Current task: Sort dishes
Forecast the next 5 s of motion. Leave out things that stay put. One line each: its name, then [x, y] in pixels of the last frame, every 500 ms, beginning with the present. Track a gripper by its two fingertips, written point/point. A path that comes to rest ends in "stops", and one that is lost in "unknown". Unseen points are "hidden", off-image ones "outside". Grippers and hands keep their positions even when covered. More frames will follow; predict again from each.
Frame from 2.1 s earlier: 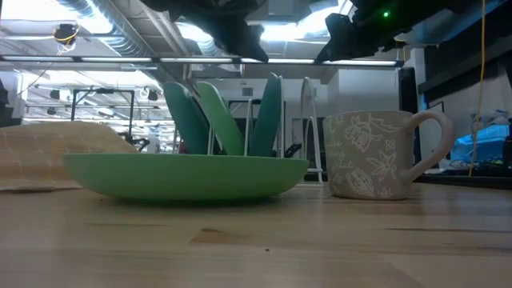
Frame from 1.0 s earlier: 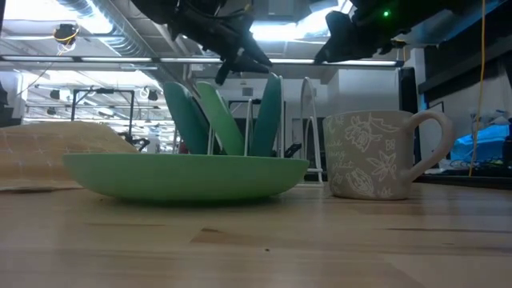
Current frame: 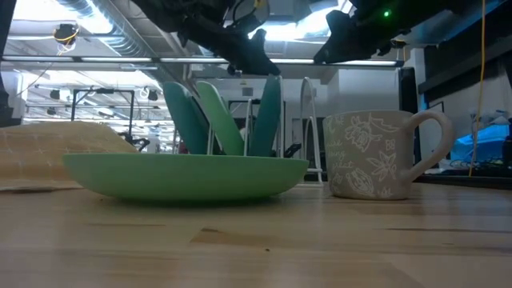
light green plate: [186, 176] [186, 176] [186, 176] [186, 176] [186, 176] [186, 176] [186, 176] [186, 176] [186, 176] [186, 176] [194, 158]
teal plate: [265, 126] [258, 127] [257, 129] stops
robot's left gripper: [276, 75]/[278, 74] [261, 75]/[263, 74] [248, 79]/[250, 79] [233, 88]/[235, 88] [228, 78]/[230, 78] [214, 33]/[215, 28] [166, 43]/[159, 32] [151, 136]/[134, 124] [148, 140]/[115, 124] [146, 195]/[111, 202] [149, 180]/[143, 181]
robot's right gripper: [315, 61]/[326, 62] [316, 63]/[327, 63] [316, 63]/[327, 64] [316, 63]/[327, 63] [317, 64]/[327, 65] [316, 66]/[325, 67] [312, 67]/[320, 68] [311, 66]/[319, 68] [310, 66]/[317, 69] stops

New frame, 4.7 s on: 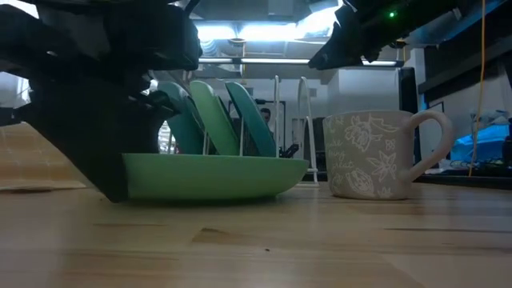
light green plate: [186, 176] [200, 146] [188, 80] [252, 20] [276, 18] [294, 13] [293, 54] [276, 91] [273, 97] [270, 102] [269, 108]
teal plate: [254, 131] [254, 131] [254, 131] [255, 131] [258, 131] [262, 131] [257, 131] [237, 130] stops
light green plate: [218, 130] [218, 130] [218, 130] [219, 130] [221, 130] [226, 130] [221, 130] [200, 130] stops
teal plate: [186, 131] [186, 131] [186, 131] [186, 131] [189, 131] [195, 130] [190, 131] [170, 131] stops
white wire dish rack: [240, 136] [240, 136] [240, 136] [240, 136] [244, 136] [250, 136] [244, 136] [222, 134] stops
robot's left gripper: [148, 192]/[121, 198] [168, 145]/[166, 144] outside outside outside outside outside [286, 38]/[287, 38] [281, 48]/[284, 46] [272, 59]/[281, 53] [264, 55]/[272, 50]
robot's right gripper: [310, 66]/[317, 69] [312, 51]/[320, 55] [337, 18]/[346, 21] [360, 6]/[369, 8] [363, 35]/[370, 35] [359, 55]/[366, 53] [354, 68]/[360, 64] stops

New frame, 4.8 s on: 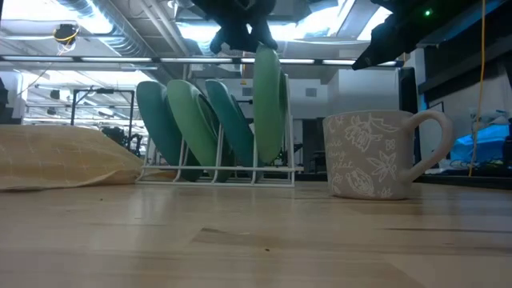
light green plate: [269, 105] [270, 113] [271, 121] [272, 125] [268, 126] [260, 127] [255, 128] [253, 128] [252, 127] [247, 127] [242, 127]
teal plate: [234, 130] [234, 130] [234, 130] [234, 130] [233, 130] [227, 130] [220, 130] [217, 130] [217, 130] [213, 130] [208, 130]
light green plate: [199, 130] [199, 130] [199, 130] [199, 130] [198, 130] [192, 130] [185, 130] [181, 130] [181, 130] [178, 130] [174, 130]
teal plate: [166, 131] [166, 131] [166, 131] [166, 131] [165, 131] [159, 131] [153, 131] [148, 130] [148, 130] [145, 130] [141, 130]
white wire dish rack: [218, 134] [218, 134] [218, 134] [218, 134] [218, 134] [212, 134] [205, 134] [200, 134] [200, 134] [198, 134] [194, 134]
robot's left gripper: [267, 51]/[276, 46] [261, 58]/[273, 51] [265, 48]/[276, 45] [277, 59]/[287, 60] [267, 67]/[274, 73] [254, 72]/[261, 79] [241, 78]/[249, 83] [240, 72]/[251, 74] [238, 66]/[249, 67] [229, 73]/[240, 74] [224, 76]/[236, 77]

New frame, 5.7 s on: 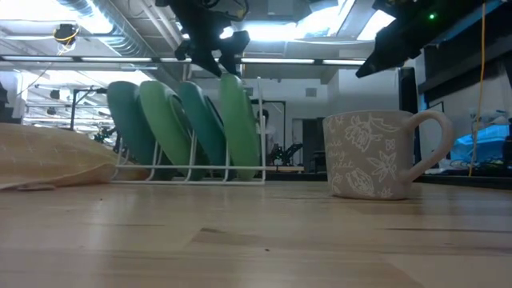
light green plate: [240, 127] [242, 126] [242, 126] [242, 126] [242, 126] [242, 126] [245, 126] [247, 126] stops
robot's left gripper: [220, 77]/[233, 77] [210, 73]/[222, 73] [240, 63]/[251, 56] [243, 63]/[251, 56] [243, 76]/[251, 70] [246, 74]/[248, 73] [250, 69]/[250, 69] [252, 68]/[252, 68] [256, 63]/[256, 63] stops
robot's right gripper: [357, 76]/[363, 73] [360, 79]/[366, 77] [346, 79]/[353, 77] [339, 97]/[346, 92] [335, 93]/[342, 90] [335, 93]/[341, 90] [305, 80]/[313, 83] [263, 75]/[273, 83] [228, 80]/[240, 88] [219, 97]/[234, 101] [220, 102]/[235, 105]

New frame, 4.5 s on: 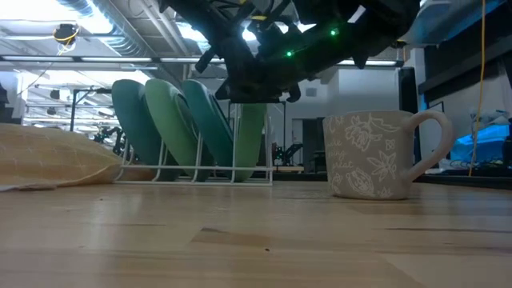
light green plate: [250, 126] [250, 126] [250, 126] [250, 126] [250, 126] [251, 124] [254, 120] [256, 115] [254, 108] stops
robot's left gripper: [256, 64]/[256, 64] [253, 66]/[258, 62] [247, 75]/[255, 67] [254, 79]/[261, 73] [258, 77]/[259, 76] [260, 75]/[260, 75] [264, 71]/[264, 71] [265, 66]/[265, 65] [260, 51]/[260, 51] [262, 48]/[262, 48] [259, 52]/[260, 52]
robot's right gripper: [219, 97]/[234, 101] [220, 102]/[235, 105] [220, 101]/[235, 105] [226, 102]/[241, 104] [237, 112]/[253, 114] [228, 104]/[244, 108] [224, 91]/[241, 97] [232, 93]/[249, 98] [231, 92]/[248, 99] [218, 73]/[233, 84] [232, 87]/[249, 95]

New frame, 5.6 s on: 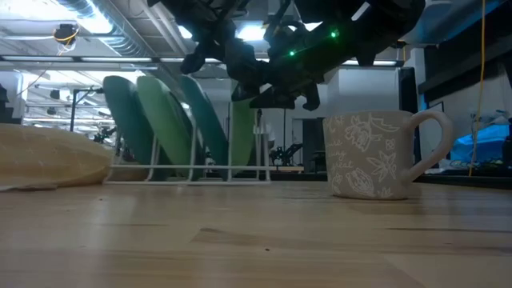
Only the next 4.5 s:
light green plate: [242, 118] [234, 124] [231, 125] [225, 125] [225, 125] [225, 125] [223, 125] [216, 126] [210, 126] [208, 126]
teal plate: [206, 126] [196, 127] [191, 128] [185, 129] [185, 129] [185, 129] [184, 129] [177, 129] [171, 130] [169, 130]
light green plate: [169, 127] [159, 128] [156, 129] [151, 130] [151, 130] [151, 130] [150, 130] [145, 130] [140, 130] [138, 130]
teal plate: [135, 128] [127, 128] [124, 129] [120, 130] [120, 130] [120, 130] [119, 130] [114, 130] [109, 130] [107, 130]
white wire dish rack: [190, 133] [180, 133] [175, 133] [171, 133] [171, 133] [171, 133] [171, 133] [166, 133] [161, 133] [160, 133]
yellow checked cloth: [50, 158] [47, 158] [45, 157] [43, 157] [43, 157] [43, 157] [43, 157] [40, 156] stops
robot's left gripper: [244, 68]/[244, 68] [234, 76]/[236, 74] [224, 82]/[226, 80] [221, 82]/[227, 75] [226, 35]/[230, 27] [241, 55]/[242, 52] [227, 73]/[228, 74] [210, 77]/[212, 79] [199, 81]/[202, 82] [195, 81]/[197, 81]
robot's right gripper: [235, 99]/[252, 105] [236, 103]/[254, 109] [240, 108]/[258, 113] [240, 108]/[258, 112] [241, 107]/[258, 111] [245, 88]/[262, 90] [258, 76]/[276, 75] stops

